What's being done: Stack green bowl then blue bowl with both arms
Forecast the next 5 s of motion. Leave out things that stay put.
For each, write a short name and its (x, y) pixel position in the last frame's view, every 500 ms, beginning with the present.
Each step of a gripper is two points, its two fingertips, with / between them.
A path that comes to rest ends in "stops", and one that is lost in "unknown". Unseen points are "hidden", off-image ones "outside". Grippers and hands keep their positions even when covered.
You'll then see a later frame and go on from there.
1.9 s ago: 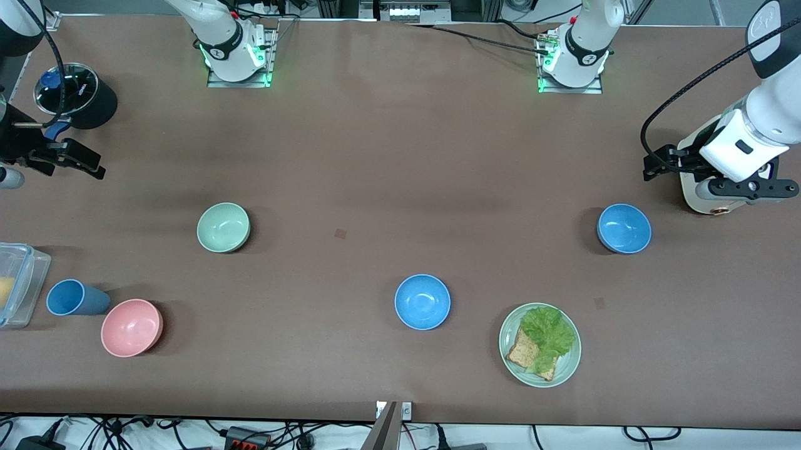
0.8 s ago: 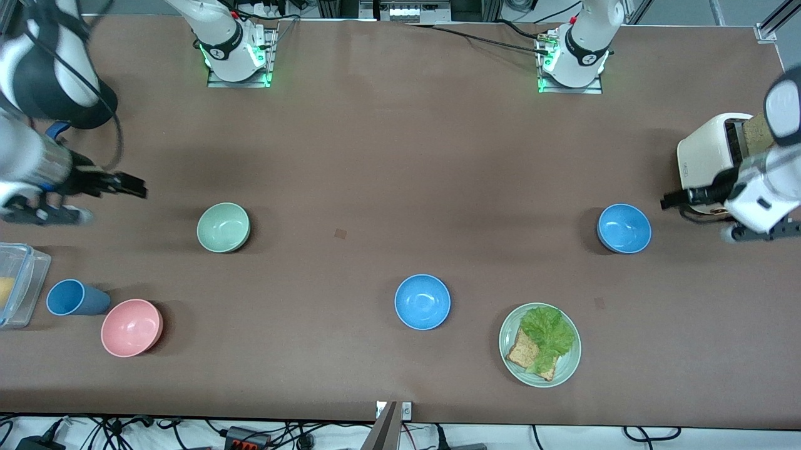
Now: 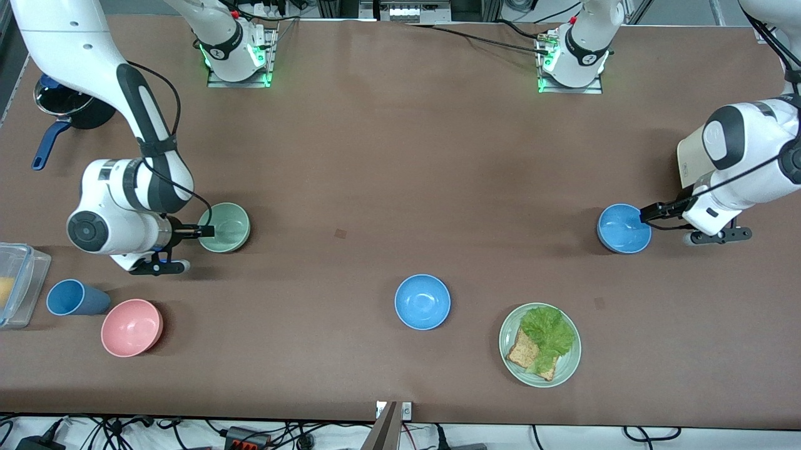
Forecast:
green bowl: (223, 228) (225, 228) (254, 233) (304, 218) (353, 204) (395, 191) stops
blue bowl: (623, 229) (623, 229) (623, 229) (624, 229) (625, 230) (625, 229) (619, 220) (570, 196) (487, 177) (425, 174) (404, 176)
robot's left gripper: (643, 220)/(677, 216) (633, 227)/(665, 224) (632, 235)/(663, 233) (634, 239)/(665, 237) (642, 240)/(665, 238) (643, 240)/(656, 239) (640, 232)/(641, 232) (611, 196)/(613, 196) (497, 166)/(498, 166) (439, 165)/(441, 165) (420, 170)/(422, 170)
robot's right gripper: (177, 232)/(208, 231) (197, 231)/(207, 231) (224, 236)/(226, 235) (308, 220)/(310, 220) (364, 196)/(366, 195) (368, 194)/(373, 193) (339, 202)/(371, 201) (261, 224)/(303, 231) (166, 239)/(207, 252) (58, 230)/(102, 236) (37, 208)/(86, 212)

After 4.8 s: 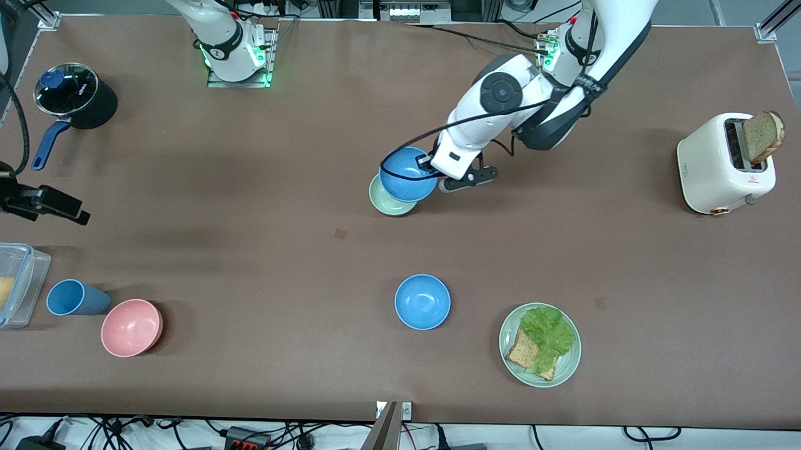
blue bowl: (408, 174) (397, 180) (393, 185) stops
robot's left gripper: (429, 170)/(430, 169) (416, 175)/(417, 175) (416, 185)/(417, 185) (415, 186)/(417, 186) (415, 186)/(417, 186) (415, 187)/(419, 187) (413, 193)/(425, 191) (422, 199)/(435, 195) (451, 203)/(465, 200) (552, 212)/(569, 212) (633, 216)/(661, 216)
robot's right gripper: (39, 216)/(85, 219) (37, 207)/(86, 210) (47, 190)/(94, 193) (54, 169)/(101, 171) stops

